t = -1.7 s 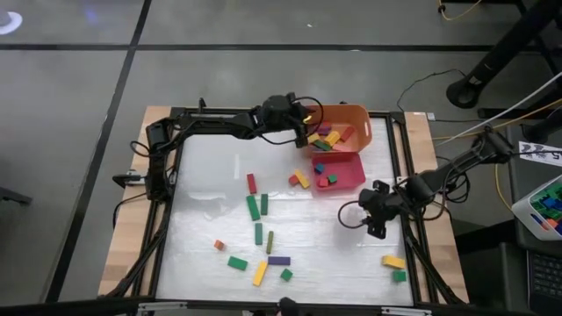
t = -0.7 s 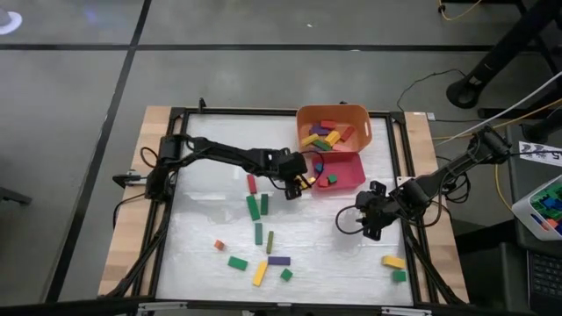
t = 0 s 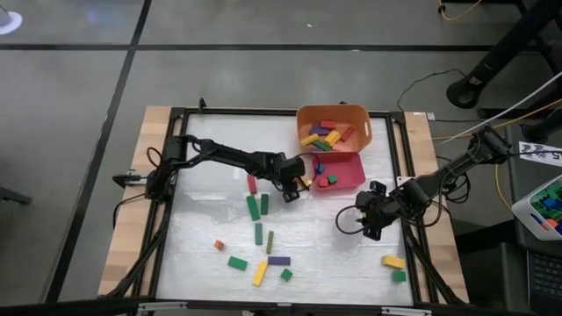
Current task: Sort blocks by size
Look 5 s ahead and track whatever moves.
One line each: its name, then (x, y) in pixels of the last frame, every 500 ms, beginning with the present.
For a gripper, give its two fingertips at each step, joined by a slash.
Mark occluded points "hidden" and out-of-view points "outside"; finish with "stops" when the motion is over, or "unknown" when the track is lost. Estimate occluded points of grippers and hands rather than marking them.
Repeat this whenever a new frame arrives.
small red cube: (293, 180) hidden hidden (326, 175) stops
long yellow block: (303, 179) hidden (301, 180) (301, 180) (301, 180) (301, 180) (302, 179) (312, 159) (322, 139) hidden hidden
robot's left gripper: (292, 176)/(295, 184) (308, 178)/(310, 184) (327, 168)/(329, 179) (304, 175)/(301, 185) (303, 171)/(300, 181) (298, 175)/(294, 184) (295, 178)/(293, 185) (296, 184)/(295, 188) (323, 140)/(323, 146) (319, 119)/(322, 129) (319, 119)/(322, 130)
robot's right gripper: (357, 221)/(359, 208) (356, 220)/(359, 207) (356, 219)/(359, 206) (356, 219)/(359, 206) (356, 219)/(358, 206) (356, 219)/(359, 206) (357, 222)/(359, 208) (364, 233)/(366, 220) (365, 234)/(367, 221) (383, 254)/(385, 241) (392, 268)/(393, 254)

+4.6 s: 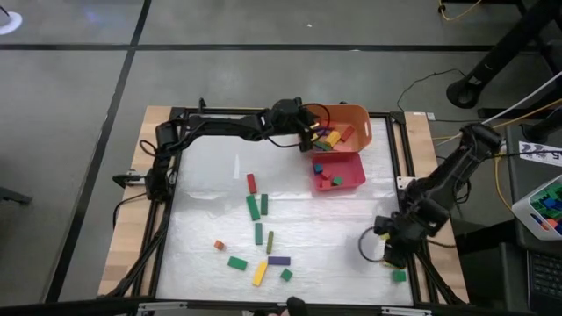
thick yellow block: (393, 262) (393, 262) (393, 262) (378, 248) (334, 203) (326, 172) (318, 141) (315, 128) stops
robot's left gripper: (319, 118)/(322, 129) (319, 119)/(322, 130) (320, 122)/(322, 132) (301, 140)/(302, 152) (251, 175)/(252, 186) (236, 189)/(238, 201) (217, 215)/(224, 225) (215, 237)/(225, 243) (216, 240)/(226, 246) (214, 240)/(221, 244) (220, 241)/(222, 242)
robot's right gripper: (384, 257)/(386, 244) (392, 268)/(394, 254) (389, 267)/(391, 256) (369, 248)/(371, 240) (331, 203)/(332, 196) (323, 143)/(323, 134) (330, 125)/(333, 113) (324, 132)/(328, 120) (326, 136)/(329, 124) (321, 144)/(323, 132) (315, 164)/(315, 153)

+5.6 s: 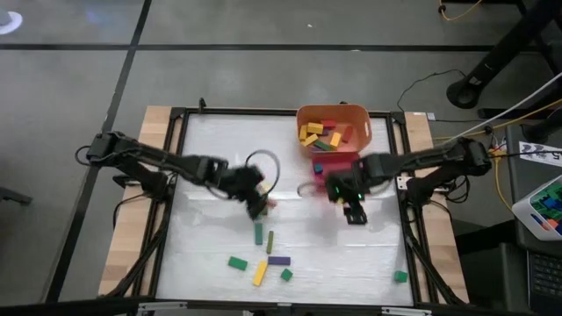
orange block: (270, 203) (300, 140) (312, 132) (316, 140) (314, 143) stops
robot's left gripper: (266, 199)/(267, 200) (301, 134)/(302, 136) (313, 125)/(314, 128) (321, 128)/(322, 132) (321, 138)/(322, 142) (321, 139)/(322, 142) (321, 139)/(322, 143) (321, 139)/(322, 143) (321, 139)/(322, 143) (321, 136)/(322, 140) (292, 152)/(292, 156)
robot's right gripper: (345, 214)/(343, 202) (372, 251)/(375, 238) (391, 277)/(399, 266) (397, 292)/(404, 281) (400, 284)/(406, 272) (396, 282)/(401, 269) (398, 280)/(403, 268) (398, 281)/(401, 271) (399, 283)/(401, 274) (363, 261)/(366, 253) (326, 213)/(328, 205)

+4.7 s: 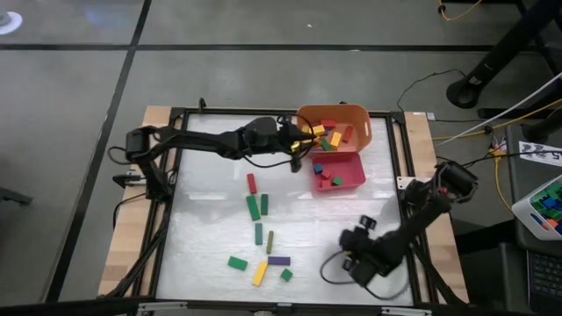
long red block: (252, 183) (252, 183) (252, 183) (252, 183) (252, 183) (252, 183) hidden hidden (289, 160) (302, 137) (302, 134)
robot's left gripper: (317, 138)/(318, 142) (269, 163)/(270, 168) (241, 184)/(242, 188) (243, 181)/(244, 185) (252, 179)/(250, 183) (255, 177)/(251, 184) (255, 184)/(247, 189) (252, 183)/(249, 185) (281, 168)/(279, 171) (308, 128)/(308, 134) (306, 121)/(308, 133)
robot's right gripper: (346, 244)/(349, 236) (317, 197)/(319, 189) (315, 173)/(317, 165) (317, 178)/(319, 167) (316, 189)/(319, 176) (316, 189)/(320, 177) (319, 182)/(323, 170) (318, 181)/(323, 168) (337, 176)/(341, 163) (341, 167)/(347, 154) (337, 167)/(343, 155)

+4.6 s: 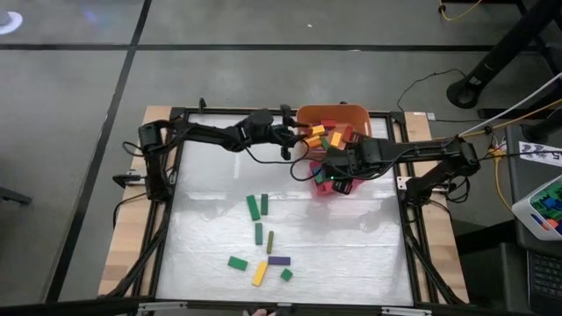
long green block: (253, 207) (253, 207) (253, 207) (253, 207) (253, 207) (253, 207) (251, 209) (263, 198) (304, 138) (313, 134) (315, 139)
robot's left gripper: (309, 127)/(309, 135) (298, 128)/(300, 140) (252, 174)/(258, 183) (247, 191)/(256, 195) (245, 202)/(255, 204) (248, 201)/(258, 202) (248, 205)/(254, 207) (262, 193)/(267, 196) (312, 134)/(316, 138) (314, 117)/(320, 124) (290, 161)/(296, 170)
robot's right gripper: (341, 167)/(346, 154) (335, 169)/(340, 156) (331, 175)/(336, 163) (333, 176)/(337, 163) (350, 165)/(354, 151) (357, 169)/(362, 157) (350, 178)/(354, 166) (345, 180)/(349, 169) (335, 189)/(338, 178) (329, 186)/(331, 174) (330, 194)/(330, 181)

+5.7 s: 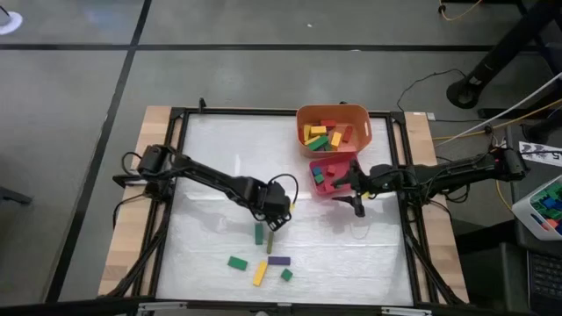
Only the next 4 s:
robot's left gripper: (268, 202)/(275, 211) (266, 202)/(273, 209) (286, 201)/(289, 204) (320, 142)/(324, 146) (314, 128)/(322, 133) (285, 200)/(294, 203) (250, 237)/(262, 238) (251, 233)/(263, 234) (255, 229)/(266, 231)
robot's right gripper: (332, 198)/(331, 185) (336, 205)/(332, 192) (342, 207)/(339, 194) stops

